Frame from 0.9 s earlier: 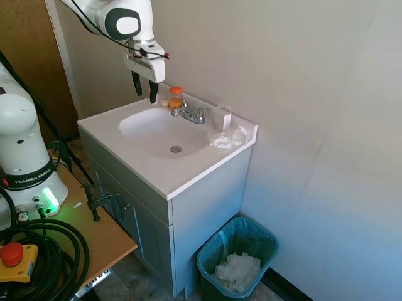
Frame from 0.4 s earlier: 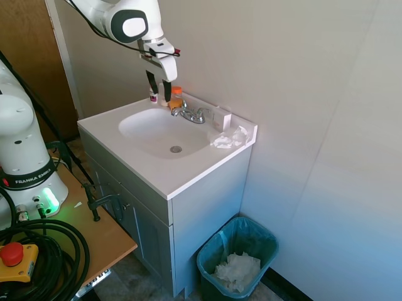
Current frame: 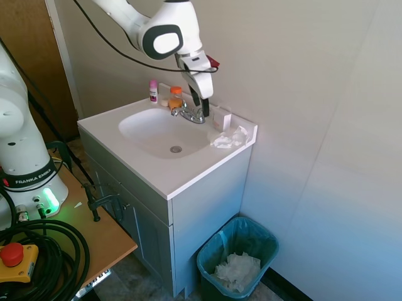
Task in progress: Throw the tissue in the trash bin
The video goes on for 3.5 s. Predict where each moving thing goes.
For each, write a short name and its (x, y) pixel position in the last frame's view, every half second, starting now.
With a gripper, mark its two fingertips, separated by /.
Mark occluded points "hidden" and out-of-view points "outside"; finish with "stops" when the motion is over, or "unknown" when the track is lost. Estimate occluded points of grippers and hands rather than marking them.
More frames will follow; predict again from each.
crumpled white tissue: (229, 139) (229, 139) (229, 139) (224, 137) (224, 134) (232, 142) (245, 161) (258, 181)
robot gripper with black fingers: (197, 105)/(206, 117) (223, 131)/(230, 143) (224, 137)/(231, 147) (220, 135)/(226, 144) (222, 135)/(225, 140) (230, 144)/(231, 146) (242, 163)/(244, 166) (255, 182)/(257, 185)

